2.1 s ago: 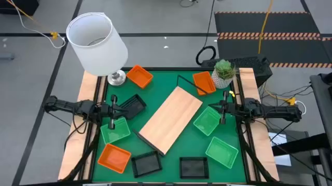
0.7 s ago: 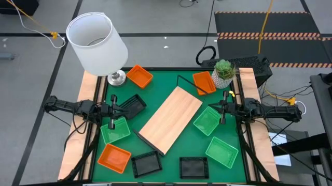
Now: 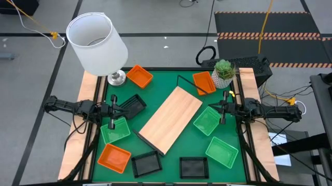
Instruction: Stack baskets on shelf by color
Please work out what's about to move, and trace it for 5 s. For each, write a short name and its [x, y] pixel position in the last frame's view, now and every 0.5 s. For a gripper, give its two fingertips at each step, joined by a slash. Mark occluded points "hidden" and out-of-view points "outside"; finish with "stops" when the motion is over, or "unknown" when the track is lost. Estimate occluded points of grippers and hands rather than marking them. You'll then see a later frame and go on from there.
robot's left gripper: [129, 112]/[129, 113] [129, 112]/[129, 113] [129, 112]/[129, 113] [129, 112]/[129, 113] [129, 112]/[129, 113] [122, 107]/[122, 108] [122, 102]/[122, 104] [130, 105]/[129, 106] [129, 103]/[129, 105] [130, 103]/[130, 104] [129, 106]/[129, 112]
robot's right gripper: [208, 106]/[208, 106] [208, 106]/[208, 106] [208, 106]/[208, 106] [208, 106]/[208, 106] [208, 106]/[208, 106] [208, 105]/[208, 105] [209, 105]/[209, 105] [213, 100]/[213, 100] [208, 92]/[208, 92] [198, 99]/[198, 99] [196, 111]/[196, 111]

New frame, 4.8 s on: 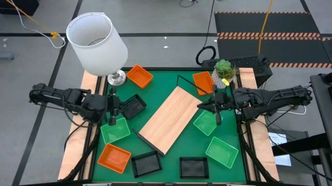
black plastic basket: [132, 107] [132, 107] [132, 107] [133, 106] [136, 104] [141, 96] [149, 93] [155, 91] stops
robot's left gripper: [129, 106]/[129, 110] [130, 107]/[130, 114] [131, 110]/[132, 116] [132, 111]/[133, 117] [133, 112]/[133, 113] [138, 103]/[138, 103] [146, 94]/[146, 94] [150, 100]/[150, 100] [151, 99]/[151, 99] stops
robot's right gripper: [197, 107]/[197, 107] [195, 111]/[195, 111] [195, 111]/[195, 111] [195, 111]/[195, 111] [195, 111]/[195, 111] [195, 110]/[195, 110] [188, 103]/[188, 103] [173, 100]/[173, 97] [161, 106]/[162, 101] [160, 104]/[162, 100] [162, 102]/[162, 100]

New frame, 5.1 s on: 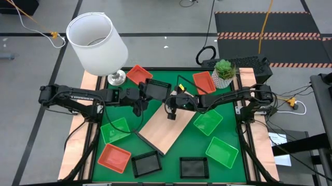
black plastic basket: [157, 90] [160, 94] [163, 97] [167, 100] [173, 103] [178, 102] [182, 102] stops
robot's left gripper: [152, 98]/[152, 99] [154, 97]/[154, 99] [152, 90]/[153, 98] [146, 87]/[148, 95] stops
robot's right gripper: [162, 101]/[162, 100] [163, 101]/[163, 101] [165, 102]/[165, 102] [174, 111]/[174, 110] [178, 110]/[178, 110] [182, 110]/[182, 109] [184, 110]/[184, 110] [184, 112]/[184, 112] stops

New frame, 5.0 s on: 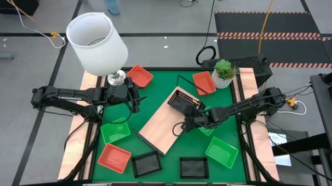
green plastic basket: [208, 121] [208, 121] [208, 121] [208, 121] [208, 121] [208, 121] [207, 125] [208, 127] [200, 124] [189, 120] [176, 117]
robot's right gripper: [183, 115]/[185, 112] [184, 120]/[187, 116] [192, 137]/[194, 132] [199, 133]/[201, 128] [198, 128]/[199, 125] [198, 129]/[199, 127] [200, 135]/[200, 134] [205, 138]/[205, 138] [202, 137]/[202, 137] [193, 132]/[193, 132] [183, 128]/[182, 128]

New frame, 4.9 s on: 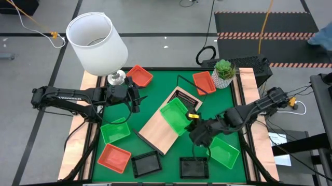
green plastic basket: [177, 117] [168, 116] [169, 119] [170, 121] [171, 119] [171, 116] [170, 118] stops
robot's right gripper: [184, 128]/[184, 128] [178, 126]/[178, 126] [177, 129]/[177, 128] [179, 129]/[179, 128] [178, 126]/[178, 126] [179, 125]/[179, 125] [178, 128]/[178, 128] [178, 128]/[178, 128] [179, 129]/[178, 128] [178, 128]/[177, 128] [177, 131]/[175, 128]

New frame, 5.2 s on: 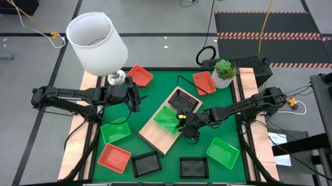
orange plastic basket: [114, 158] [114, 158] [114, 158] [114, 158] [114, 158] [115, 158] [116, 157] [133, 146] [151, 121] stops
robot's left gripper: [146, 87]/[148, 95] [146, 89]/[148, 97] [132, 111]/[132, 119] [116, 149]/[114, 157] [116, 168]/[114, 177] [115, 169]/[114, 171] [114, 167]/[114, 167] [127, 157]/[127, 157] [147, 134]/[147, 134] [150, 131]/[150, 131] [150, 133]/[150, 133]
robot's right gripper: [177, 131]/[175, 128] [178, 127]/[178, 124] [185, 125]/[185, 121] [185, 125]/[185, 121] [187, 133]/[187, 129] [189, 136]/[189, 132] [189, 136]/[189, 132] [189, 135]/[188, 130] [189, 135]/[188, 130] [174, 135]/[174, 129] [160, 133]/[160, 128]

